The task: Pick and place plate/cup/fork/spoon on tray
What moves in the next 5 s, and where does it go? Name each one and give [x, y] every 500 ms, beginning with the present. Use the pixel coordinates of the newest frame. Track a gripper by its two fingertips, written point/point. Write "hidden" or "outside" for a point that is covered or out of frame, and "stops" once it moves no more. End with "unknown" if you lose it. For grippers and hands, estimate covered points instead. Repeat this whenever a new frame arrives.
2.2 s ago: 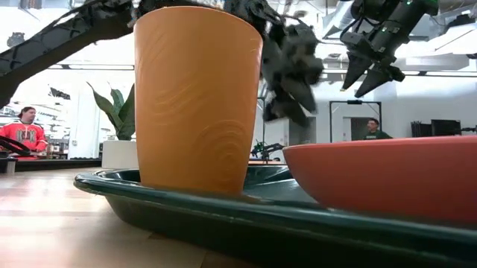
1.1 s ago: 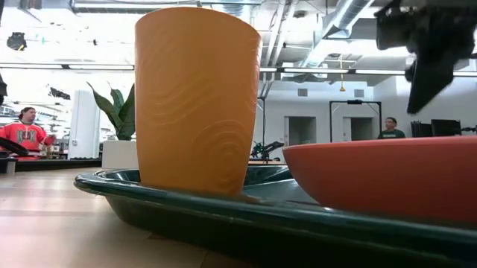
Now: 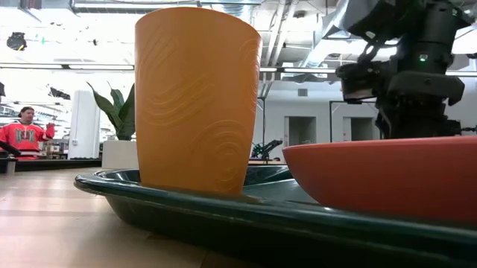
robot's left gripper: outside outside outside outside outside outside outside outside outside outside [140, 11]/outside
robot's right gripper: [391, 172]/[388, 172] [392, 176]/[385, 176] [396, 185]/[392, 183] [401, 180]/[401, 180] [439, 177]/[439, 177] outside [474, 189]/[470, 186] [473, 189]/[469, 186] [452, 143]/[450, 150] [411, 96]/[413, 110] [405, 102]/[405, 116]

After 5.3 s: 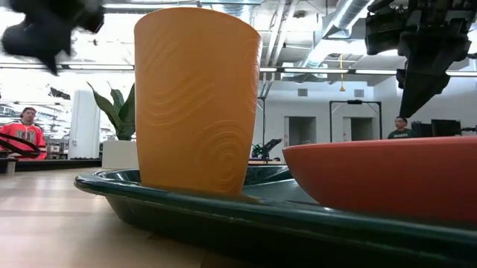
metal spoon with wooden handle: hidden hidden hidden hidden hidden [36, 75] hidden [234, 49] [253, 59] [275, 65] [285, 65]
robot's left gripper: [61, 75]/[71, 58] outside outside outside outside [90, 82]/[90, 82] [142, 39]/[142, 39] [196, 51]/[196, 51] [241, 56]/[241, 56] [252, 56]/[252, 56] [252, 55]/[252, 55]
robot's right gripper: [404, 103]/[403, 116] [398, 104]/[399, 116] [398, 104]/[399, 116] [398, 104]/[398, 117] [394, 104]/[395, 116] [355, 88]/[359, 103] [284, 25]/[286, 47] [272, 7]/[274, 32] [260, 36]/[267, 56] [268, 62]/[276, 75] [274, 73]/[282, 80]

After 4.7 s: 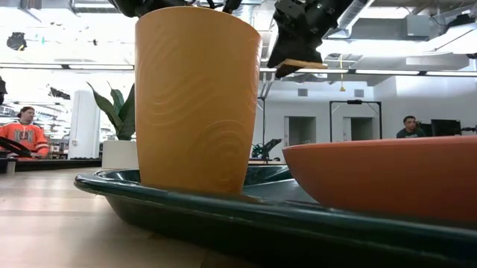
metal spoon with wooden handle: [282, 65] [287, 65] [314, 70] [399, 107] hidden hidden hidden hidden hidden hidden hidden
robot's left gripper: [252, 55]/[252, 55] [252, 55]/[252, 55] [249, 55]/[251, 51] [233, 54]/[241, 39] [235, 53]/[243, 38] [235, 53]/[243, 38] [235, 53]/[243, 38] [221, 27]/[225, 10] outside [158, 21]/[152, 4] [149, 53]/[144, 36]
robot's right gripper: [271, 66]/[280, 76] [275, 73]/[280, 77] [304, 82]/[306, 83] [403, 124]/[404, 126] [433, 164]/[433, 166] [438, 180]/[438, 181] [438, 179]/[441, 183] [395, 98]/[399, 115] outside [381, 29]/[374, 47] [374, 48]/[368, 64]

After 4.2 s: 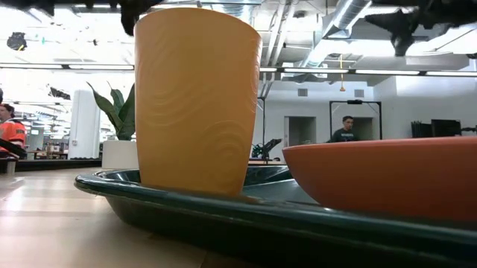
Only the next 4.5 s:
robot's left gripper: outside [152, 53]/[147, 37] [131, 3]/outside [129, 49]/[123, 34] [130, 67]/[125, 52] [129, 72]/[125, 57] stops
robot's right gripper: [372, 2]/[365, 20] [376, 43]/[369, 60] [374, 48]/[368, 64] [373, 65]/[368, 80] stops

